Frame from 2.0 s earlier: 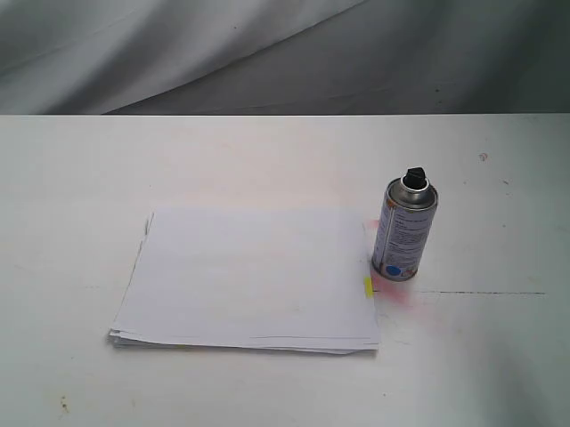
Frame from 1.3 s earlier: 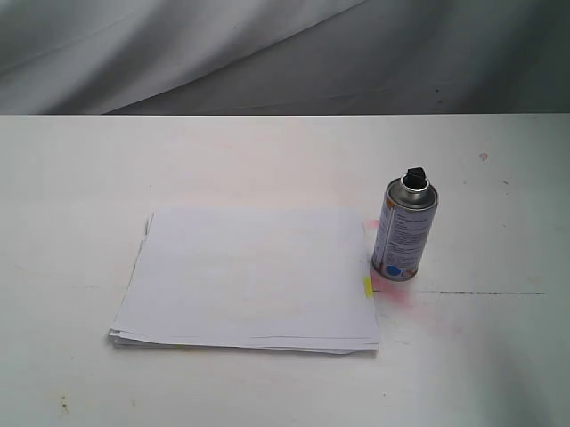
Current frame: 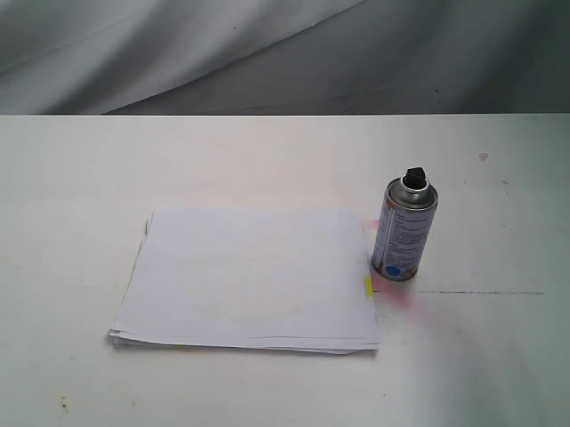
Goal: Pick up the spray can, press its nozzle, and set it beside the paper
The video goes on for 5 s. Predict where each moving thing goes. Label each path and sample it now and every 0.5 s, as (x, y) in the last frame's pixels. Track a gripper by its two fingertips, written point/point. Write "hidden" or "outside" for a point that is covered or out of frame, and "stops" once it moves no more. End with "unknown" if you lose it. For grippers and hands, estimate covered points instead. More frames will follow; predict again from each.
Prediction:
robot's right gripper: outside (442, 149)/(442, 149) (431, 233)/(431, 233) (419, 254)/(419, 254) (398, 269)/(442, 253) (384, 274)/(457, 249) (369, 244)/(441, 221) (363, 237)/(431, 219) (363, 237)/(432, 218) (377, 233)/(421, 221) (382, 233)/(427, 223)

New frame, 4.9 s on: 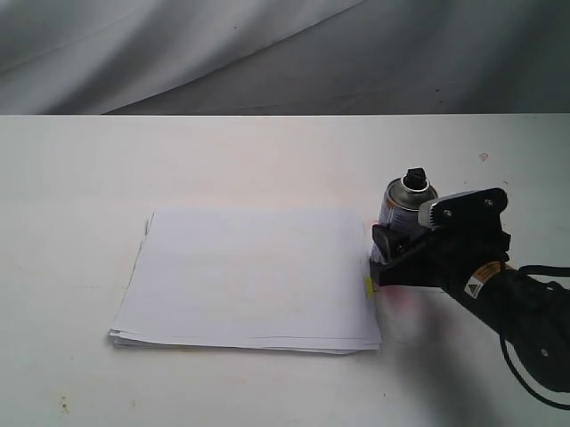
spray can with black nozzle: (403, 228) (403, 195) (379, 189) (339, 202) (333, 202) (333, 198) (333, 197) (333, 196) (333, 195) stops
robot's left gripper: outside outside outside outside outside outside outside outside outside (118, 106)/(118, 106) (201, 157)/(201, 157)
robot's right gripper: (378, 234)/(422, 222) (397, 208)/(447, 197) (327, 189)/(372, 147) (296, 233)/(315, 176) (310, 234)/(321, 182) (316, 226)/(329, 174) (317, 226)/(330, 174) (317, 221)/(329, 169) (317, 220)/(328, 168) (330, 216)/(341, 164) (331, 220)/(344, 168)

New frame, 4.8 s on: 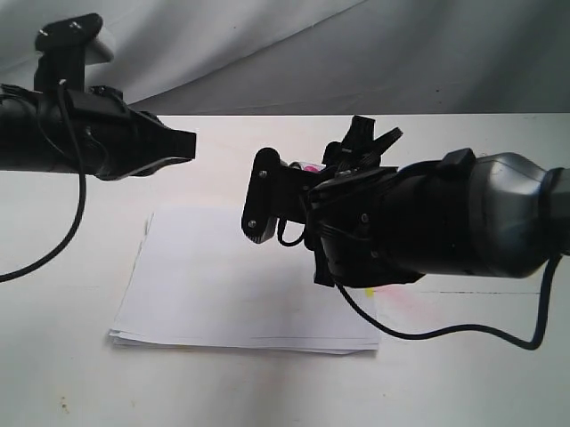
robot's left gripper: (189, 149)/(189, 149) (166, 160)/(166, 160) (183, 176)/(183, 176) (228, 202)/(228, 202) (248, 197)/(248, 197) (249, 196)/(249, 196) (263, 203)/(263, 203) (265, 204)/(265, 204) (269, 201)/(269, 201) stops

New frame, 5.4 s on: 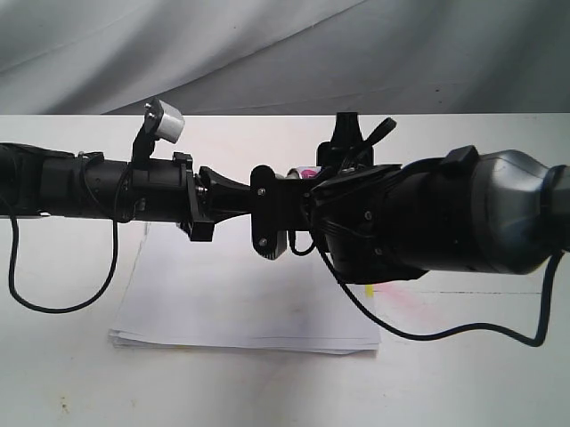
spray can with black nozzle: (340, 193) (328, 198) (331, 200) hidden (424, 110) (478, 185) (525, 146) (533, 133) (536, 98) (502, 108) (441, 173)
robot's left gripper: (266, 199)/(266, 199) (222, 202)/(222, 202) (200, 199)/(200, 199) (205, 200)/(205, 200) (209, 211)/(209, 211) (208, 215)/(208, 215) (208, 221)/(208, 221) stops
robot's right gripper: (336, 219)/(335, 166) (326, 223)/(325, 170) (329, 229)/(331, 176) (352, 195)/(378, 138) (395, 119)/(469, 80) (435, 228)/(502, 197) (501, 144)/outside (502, 143)/outside (503, 132)/outside (504, 91)/outside (409, 190)/(460, 168)

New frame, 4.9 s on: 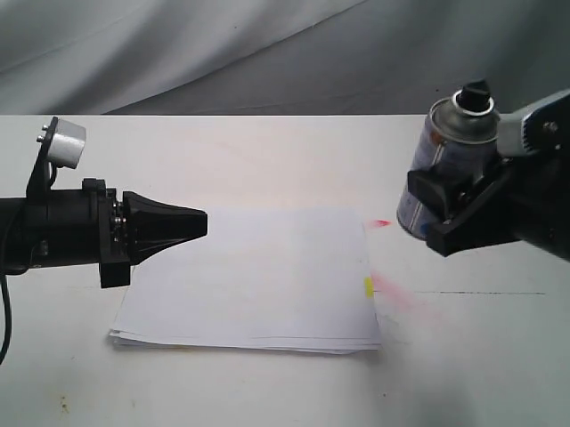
spray can with black nozzle: (447, 165) (416, 203) (421, 225) stops
robot's left gripper: (208, 221)/(208, 221) (208, 221)/(208, 221) (208, 221)/(208, 221) (208, 221)/(208, 221) (208, 221)/(208, 221) (208, 221)/(208, 221) (208, 221)/(208, 221) (168, 162)/(168, 162) (31, 86)/(31, 86) outside outside
robot's right gripper: (417, 174)/(471, 150) (390, 213)/(437, 195) (398, 230)/(442, 214) (398, 230)/(443, 214) (393, 221)/(447, 203) (419, 146)/(486, 128) outside outside outside outside outside

